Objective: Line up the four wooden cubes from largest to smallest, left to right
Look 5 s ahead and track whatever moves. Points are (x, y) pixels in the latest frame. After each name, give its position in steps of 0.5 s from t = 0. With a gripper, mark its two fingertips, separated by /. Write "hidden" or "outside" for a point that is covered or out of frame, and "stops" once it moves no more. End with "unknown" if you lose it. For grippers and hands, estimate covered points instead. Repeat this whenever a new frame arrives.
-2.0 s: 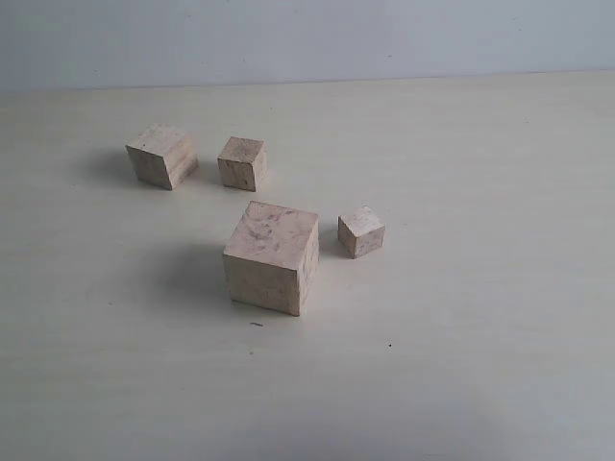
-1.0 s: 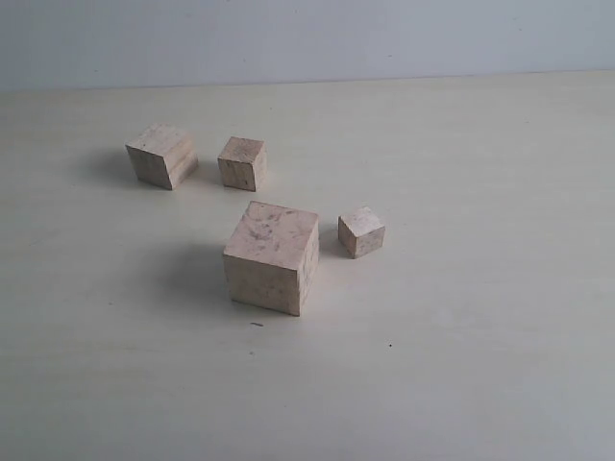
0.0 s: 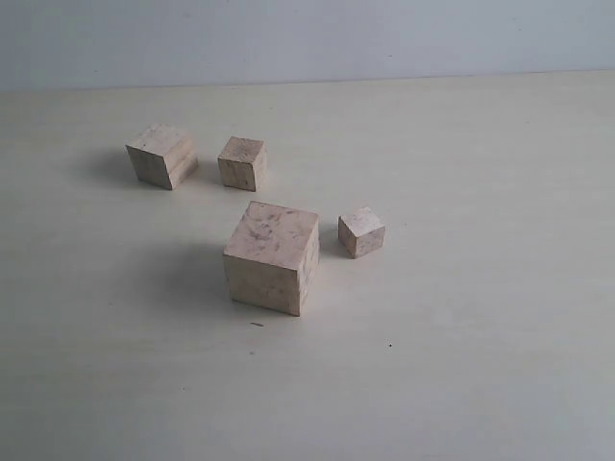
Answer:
largest wooden cube: (272, 257) (272, 257) (272, 257) (272, 257) (272, 257) (272, 257) (274, 252) (239, 152) (218, 179) (214, 206) (217, 216)
robot's right gripper: outside (377, 144)/(377, 144) (314, 158)/(362, 127) (258, 222)/(301, 147) (232, 264)/(265, 192) (251, 293)/(278, 220) (261, 281)/(285, 224) (241, 180)/(266, 118) (210, 204)/(213, 145) (211, 235)/(213, 180) (214, 246)/(218, 192)

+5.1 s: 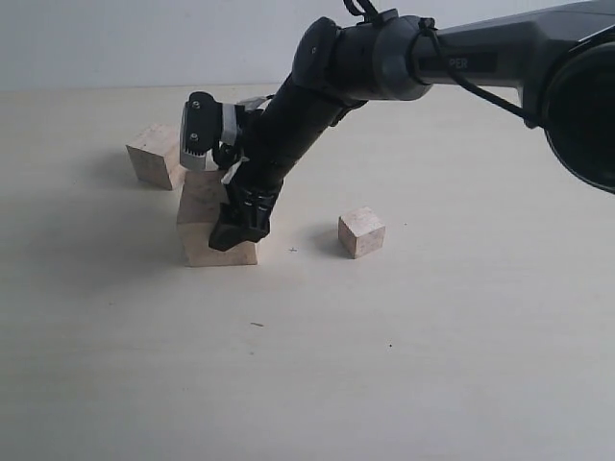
second-largest wooden cube: (162, 156) (162, 156) (162, 156) (162, 156) (162, 155) (162, 155) (163, 153) (130, 76) (224, 60) (279, 118) (307, 179)
robot's right gripper: (215, 246)/(219, 192) (186, 187)/(205, 117) (139, 91)/(189, 33) (117, 103)/(169, 57) (127, 137)/(175, 92) (138, 156)/(185, 113) (151, 154)/(182, 126) (108, 75)/(135, 36) (210, 62)/(228, 19) (323, 69)/(335, 38) (310, 184)/(312, 155)

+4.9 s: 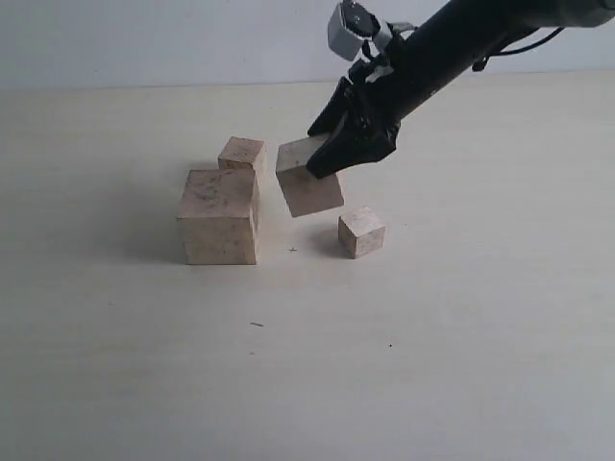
second-largest wooden cube: (309, 176) (296, 192) (288, 214) (280, 223) stops
robot's right gripper: (311, 170)/(313, 139) (296, 188)/(300, 160) (295, 221)/(292, 190) (289, 227)/(287, 196) (287, 224)/(288, 191) (278, 146)/(288, 117) (287, 87)/(311, 61) (252, 114)/(270, 86) (242, 146)/(265, 109) (240, 161)/(262, 126) (243, 164)/(259, 141)

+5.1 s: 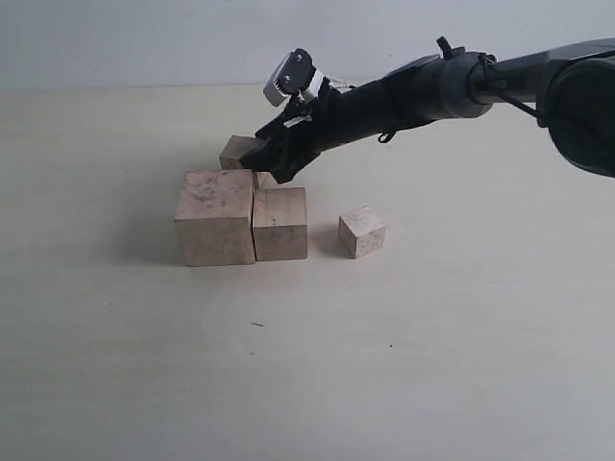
second-smallest wooden cube: (245, 162) (322, 116) (343, 140) (335, 189) (337, 219) (322, 222) (317, 223) stops
smallest wooden cube: (361, 231) (361, 231) (361, 231) (361, 231) (369, 250) stops
robot's right gripper: (244, 163)/(259, 139) (312, 115)/(324, 84) (347, 133)/(352, 108) (334, 180)/(338, 152) (349, 223)/(343, 193) (338, 224)/(332, 196) (328, 227)/(325, 199) (331, 234)/(327, 203) (328, 208)/(326, 173) (349, 197)/(355, 161) (338, 202)/(348, 170)

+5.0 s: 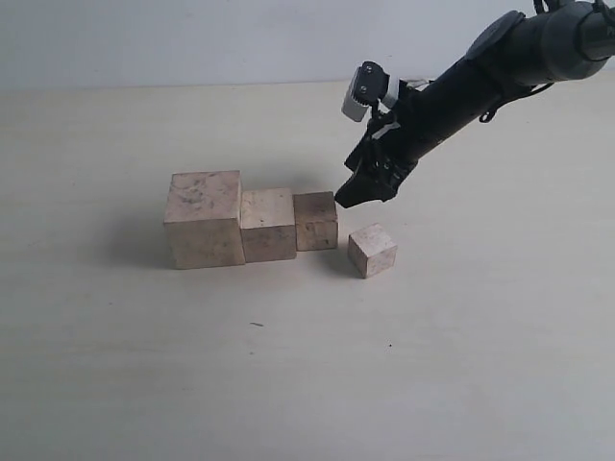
smallest wooden cube: (372, 251) (372, 251) (372, 251) (372, 251) (372, 251) (372, 251) (372, 251) hidden hidden (452, 162) (393, 187)
robot's right gripper: (338, 202)/(348, 170) (344, 198)/(355, 166) (382, 118)/(383, 117) (433, 128)/(433, 128) (389, 234)/(401, 230) (349, 238)/(406, 215) (351, 265)/(399, 245) (351, 273)/(395, 254) (379, 235)/(415, 216) (435, 185)/(456, 162) (403, 205)/(412, 178)

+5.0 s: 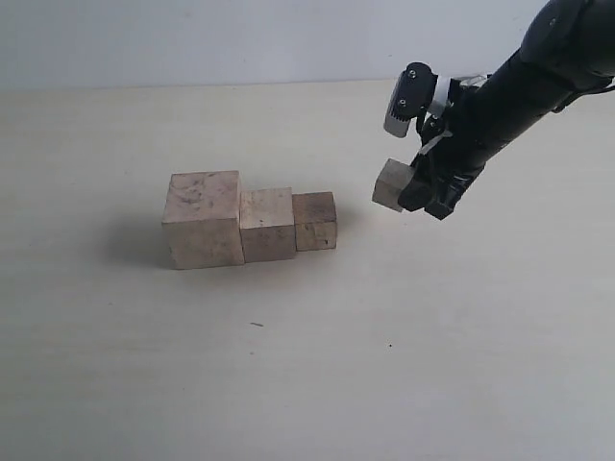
smallest wooden cube: (395, 185) (375, 202) (360, 218) (355, 226) (355, 228) (354, 228) (351, 228) stops
robot's right gripper: (403, 206)/(412, 178) (386, 223)/(377, 190) (374, 240)/(366, 208) (373, 241)/(365, 209) (371, 242)/(365, 207) (392, 210)/(393, 209) (373, 237)/(374, 237) (369, 238)/(369, 238) (397, 196)/(397, 196) (416, 143)/(417, 143) (442, 153)/(442, 153)

